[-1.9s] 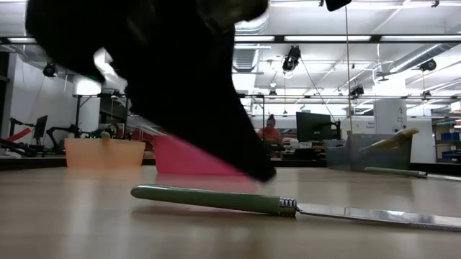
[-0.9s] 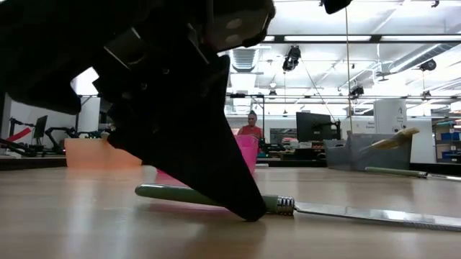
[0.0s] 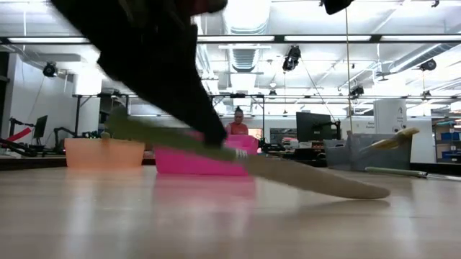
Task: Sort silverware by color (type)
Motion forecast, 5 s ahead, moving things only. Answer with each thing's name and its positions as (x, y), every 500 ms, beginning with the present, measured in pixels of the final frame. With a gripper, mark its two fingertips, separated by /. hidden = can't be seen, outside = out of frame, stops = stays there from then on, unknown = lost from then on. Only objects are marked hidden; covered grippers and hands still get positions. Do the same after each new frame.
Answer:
green-handled knife: (249, 161) (245, 191) (247, 191) (238, 190) (233, 188) (227, 183) (209, 179) (189, 182) stops
robot's left gripper: (222, 137)/(222, 137) (192, 157)/(192, 157) (203, 167)/(201, 178) (190, 179)/(185, 185) (192, 188)/(188, 193) (192, 188)/(191, 189) (172, 170)/(172, 170) (170, 146)/(170, 146) (156, 127)/(156, 127) (158, 125)/(158, 124) (185, 106)/(185, 102)
robot's right gripper: outside outside outside outside outside outside outside outside (234, 12)/(234, 12) (246, 42)/(245, 42) (283, 83)/(283, 84)

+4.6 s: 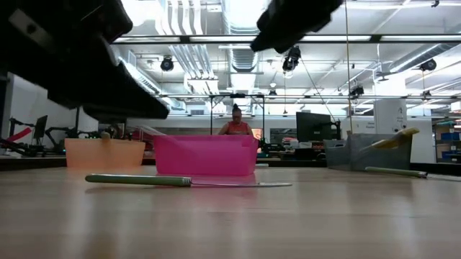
green-handled knife: (189, 182) (187, 182) (186, 182) (184, 181) (184, 181) (177, 180) (164, 178) (167, 178) (173, 178) stops
robot's left gripper: (167, 113)/(166, 112) (190, 105)/(191, 101) (188, 142)/(189, 144) (164, 174)/(163, 181) (167, 175)/(167, 180) (177, 195)/(179, 199) (169, 188)/(169, 188) (161, 150)/(161, 150) (144, 125)/(143, 125) (149, 140)/(148, 140) (155, 153)/(152, 155)
robot's right gripper: (254, 46)/(254, 46) (281, 92)/(281, 92) (237, 156)/(237, 156) (234, 189)/(234, 189) (233, 189)/(233, 189) (233, 189)/(233, 189) (232, 165)/(232, 165) (231, 104)/(231, 104) (237, 75)/(237, 75) (233, 103)/(233, 103) (233, 103)/(233, 103)

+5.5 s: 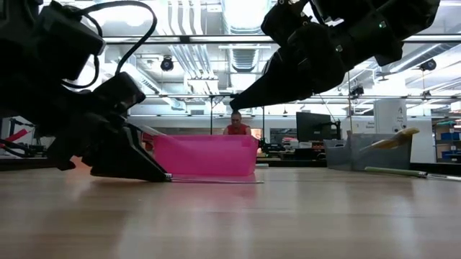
green-handled knife: (178, 178) (165, 146) (151, 114) (142, 57) (97, 42) (94, 59) (100, 81) (104, 103) (104, 118) (102, 129) (105, 133)
robot's left gripper: (158, 189)/(156, 192) (155, 180)/(154, 181) (155, 114)/(154, 112) (140, 57)/(140, 54) (90, 40)/(91, 39) (94, 53)/(96, 53) (95, 79)/(98, 80) (102, 102)/(105, 103) (100, 114)/(103, 115) (99, 124)/(102, 125) (103, 126)/(106, 127)
robot's right gripper: (232, 105)/(232, 105) (232, 105)/(232, 105) (234, 101)/(234, 101) (237, 67)/(237, 67) (242, 34)/(242, 34) (241, 33)/(241, 33) (247, 68)/(247, 68) (258, 74)/(258, 74) stops

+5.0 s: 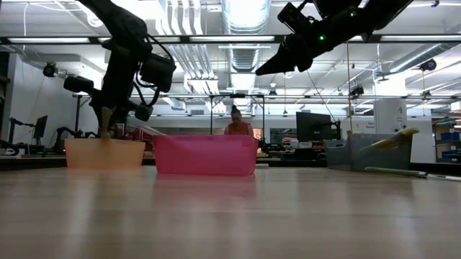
green-handled knife: (105, 133) (107, 134) (107, 134) (107, 134) (107, 134) (107, 134) (106, 135) (105, 141) (104, 147) stops
robot's left gripper: (103, 126)/(106, 127) (106, 126)/(109, 127) (106, 126)/(110, 128) (106, 127)/(110, 128) (106, 127)/(110, 128) (106, 126)/(110, 128) (106, 126)/(111, 128) (105, 125)/(113, 128) (125, 104)/(133, 106) (126, 66)/(130, 65) (103, 3)/outside
robot's right gripper: (257, 71)/(257, 71) (257, 71)/(257, 71) (257, 72)/(257, 72) (257, 72)/(257, 72) (257, 72)/(257, 72) (257, 72)/(257, 72) (257, 72)/(257, 72) (257, 72)/(257, 72) (256, 70)/(256, 70) (256, 65)/(256, 65) (258, 56)/(258, 56)

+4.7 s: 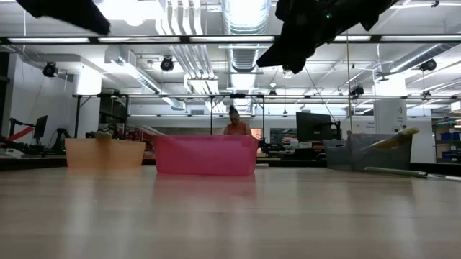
robot's left gripper: (110, 34)/(110, 30) (105, 2)/(105, 2) outside outside (120, 8)/(120, 8) (121, 20)/(121, 20) outside outside (132, 1)/(132, 1) stops
robot's right gripper: (258, 63)/(258, 63) (259, 56)/(259, 56) (268, 37)/(268, 37) (285, 51)/(285, 51) (282, 64)/(282, 64) (259, 80)/(259, 80) (257, 99)/(257, 99) (256, 128)/(256, 128) (253, 149)/(253, 148) (246, 150)/(246, 148) (248, 159)/(248, 156)

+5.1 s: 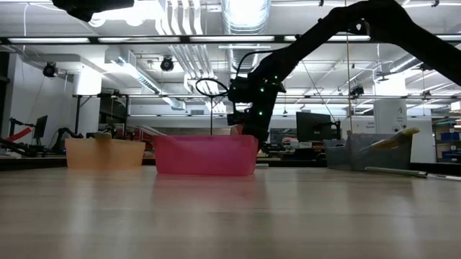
gray-handled utensil: (243, 165) (243, 165) (240, 159) (229, 128) (220, 75) (213, 11) (203, 5) (197, 4) (196, 4) (193, 4) (173, 6)
robot's left gripper: (132, 1)/(132, 1) (132, 2)/(132, 2) (132, 2)/(132, 2) (132, 1)/(132, 1) outside outside outside outside outside outside outside
robot's right gripper: (248, 160)/(249, 157) (248, 168)/(249, 165) (245, 167)/(245, 167) (231, 135)/(232, 135) (219, 74)/(219, 74) outside outside outside outside outside outside/(202, 4)

